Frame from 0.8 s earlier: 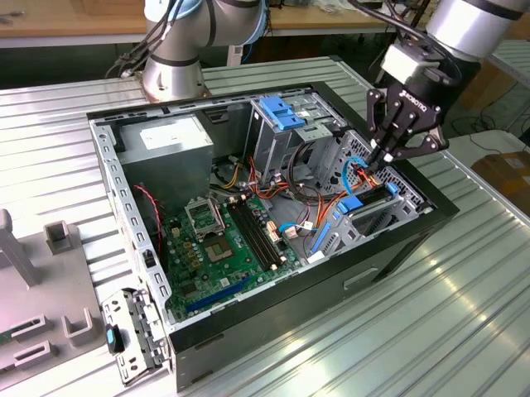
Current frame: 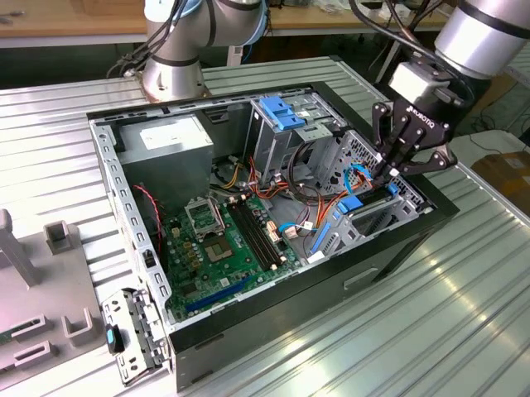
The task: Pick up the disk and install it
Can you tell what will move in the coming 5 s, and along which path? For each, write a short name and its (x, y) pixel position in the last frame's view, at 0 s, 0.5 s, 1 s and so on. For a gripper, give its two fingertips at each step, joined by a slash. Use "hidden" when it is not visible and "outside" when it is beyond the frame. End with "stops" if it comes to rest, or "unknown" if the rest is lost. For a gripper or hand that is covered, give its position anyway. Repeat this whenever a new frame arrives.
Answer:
gripper: (379, 176)/(382, 179) (373, 176)/(376, 179) (375, 179)/(377, 182) (375, 181)/(377, 184) (374, 182)/(377, 185) stops

